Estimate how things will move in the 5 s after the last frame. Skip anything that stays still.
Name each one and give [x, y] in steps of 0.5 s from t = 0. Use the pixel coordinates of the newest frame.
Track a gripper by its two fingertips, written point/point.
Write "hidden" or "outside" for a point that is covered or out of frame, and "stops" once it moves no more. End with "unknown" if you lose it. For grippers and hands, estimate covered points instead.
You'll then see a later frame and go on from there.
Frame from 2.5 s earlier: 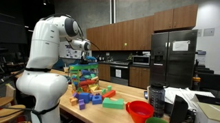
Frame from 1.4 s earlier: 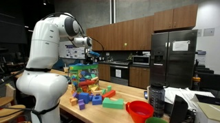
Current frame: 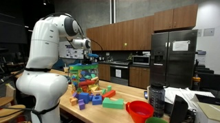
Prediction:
gripper: [89, 69]/[85, 70] [88, 70]/[84, 70] [88, 65]/[83, 64] [88, 67]/[83, 67] [86, 70]/[81, 71] [84, 72]/[79, 73] [84, 73]/[79, 74] [87, 73]/[82, 75] [89, 74]/[85, 76] [89, 75]/[86, 76] [90, 71]/[88, 72]

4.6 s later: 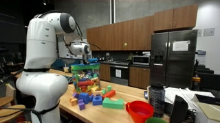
gripper: [89, 75]/[86, 76] [91, 70]/[89, 70] [95, 62]/[95, 62] [96, 60]/[96, 60] [96, 61]/[95, 62] [96, 61]/[93, 62] [95, 63]/[89, 63] [91, 66]/[84, 66] [85, 68]/[78, 69] [87, 67]/[79, 69] [88, 70]/[80, 72]

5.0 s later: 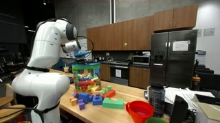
gripper: [88, 70]/[80, 72] [88, 70]/[80, 72] [89, 72]/[81, 74] [89, 76]/[80, 78] [94, 72]/[87, 76] [93, 72]/[86, 76] [91, 74]/[84, 77] [91, 74]/[84, 77] [91, 74]/[84, 77] [92, 74]/[85, 78] [90, 75]/[83, 79]

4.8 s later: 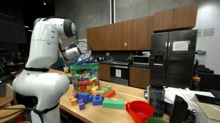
green foam cylinder block: [93, 76] [91, 76] [89, 76] [89, 76] [90, 75] [91, 72] [94, 69] [97, 66] [99, 63] [102, 59] [105, 58]
clear bag of foam blocks: [85, 78] [84, 78] [82, 78] [82, 78] [83, 78] [84, 78] [86, 78] [88, 78] [89, 77] stops
gripper: [91, 74]/[84, 78] [89, 76]/[82, 80] [88, 78]/[83, 80] [88, 78]/[85, 79] [88, 78]/[85, 79] [92, 73]/[89, 75] [95, 69]/[92, 71] [97, 66]/[94, 68] [100, 63]/[98, 64] [103, 59]/[100, 60] [107, 56]/[104, 57]

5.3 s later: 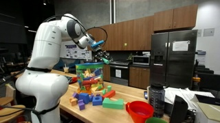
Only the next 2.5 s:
green foam cylinder block: [106, 61] [97, 72] [93, 78] [91, 81] [89, 84] [90, 87]
gripper: [108, 58]/[105, 60] [99, 71]/[95, 73] [95, 77]/[92, 79] [92, 81]/[89, 82] [92, 81]/[88, 82] [91, 79]/[84, 81]

